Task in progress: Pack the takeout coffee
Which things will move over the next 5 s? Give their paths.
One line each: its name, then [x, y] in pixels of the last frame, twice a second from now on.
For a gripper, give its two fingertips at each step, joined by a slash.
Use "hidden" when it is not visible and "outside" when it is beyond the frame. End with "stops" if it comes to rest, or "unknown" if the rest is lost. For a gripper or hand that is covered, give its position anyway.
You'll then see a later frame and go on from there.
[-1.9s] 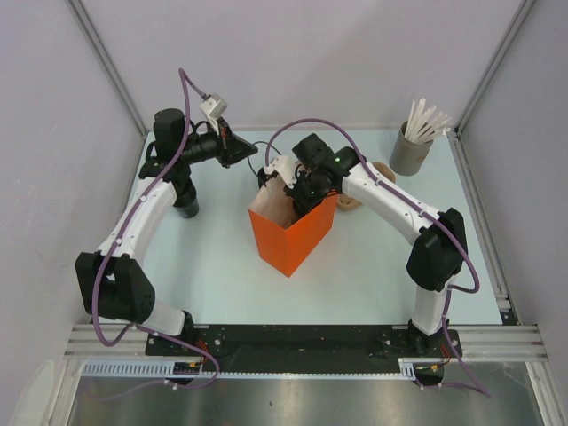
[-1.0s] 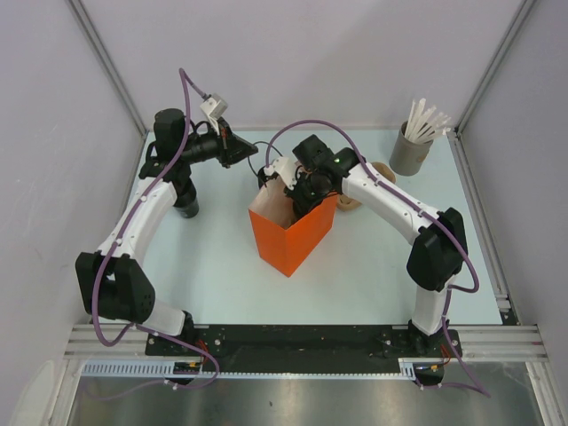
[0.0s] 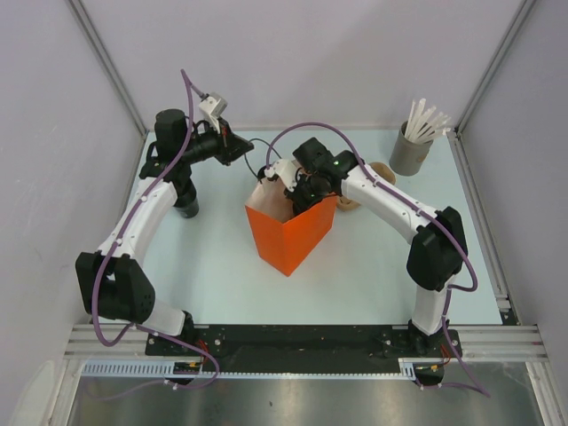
robot's right gripper: [304, 213]/[304, 213] [305, 215]/[305, 215] [305, 215]/[305, 215] [305, 218]/[305, 218] [304, 220]/[304, 220] [304, 221]/[304, 221] [303, 223]/[304, 221] [300, 229]/[306, 216] [301, 229]/[310, 210] [298, 216]/[309, 191] [312, 183]/[329, 154]

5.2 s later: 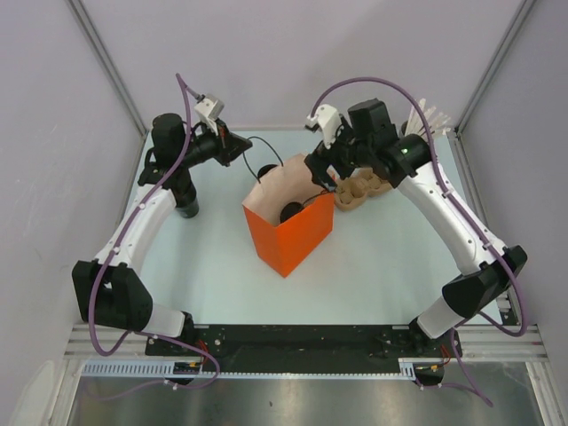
white wrapped straw: [427, 138] [427, 138] [427, 138] [427, 138] [427, 138] [427, 138] [427, 138] [427, 138] [427, 139] [429, 136] [441, 120]
robot's left gripper: [252, 142]/[252, 142] [252, 142]/[253, 143] [245, 132]/[261, 146] [229, 113]/[251, 138] [215, 142]/[239, 164] [214, 150]/[237, 171] [215, 152]/[238, 172] stops
robot's right gripper: [315, 179]/[334, 152] [339, 144]/[366, 121] [400, 113]/[433, 109] [428, 106]/[455, 109] [442, 123]/[458, 127] [444, 133]/[452, 136] [452, 132]/[458, 135] [450, 123]/[454, 126] [447, 125]/[449, 126] [446, 123]/[446, 123] [469, 82]/[469, 82]

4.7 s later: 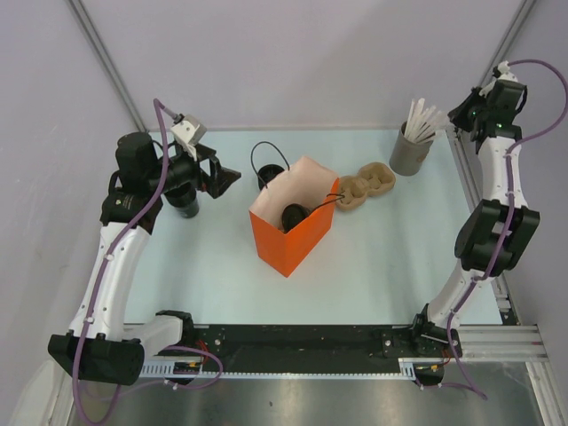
white wrapped straw: [430, 134] [447, 112] [410, 84] [326, 117] [280, 175] [275, 191] [279, 199] [291, 219] [296, 224] stops
robot's left gripper: [216, 152]/[240, 172] [217, 153]/[240, 173] [211, 153]/[235, 173] [207, 160]/[230, 178] [207, 164]/[230, 183] [206, 164]/[229, 183] [206, 164]/[229, 183] [206, 163]/[229, 182] [206, 164]/[229, 183] [186, 157]/[216, 176] [140, 133]/[181, 146]
robot's right gripper: [451, 113]/[451, 113] [469, 75]/[469, 75] [430, 45]/[430, 45] [343, 77]/[343, 77] [289, 138]/[289, 138] [277, 165]/[277, 165] [286, 156]/[286, 156] [285, 172]/[285, 172] [303, 229]/[298, 197] [330, 169]/[351, 140] [387, 123]/[430, 107]

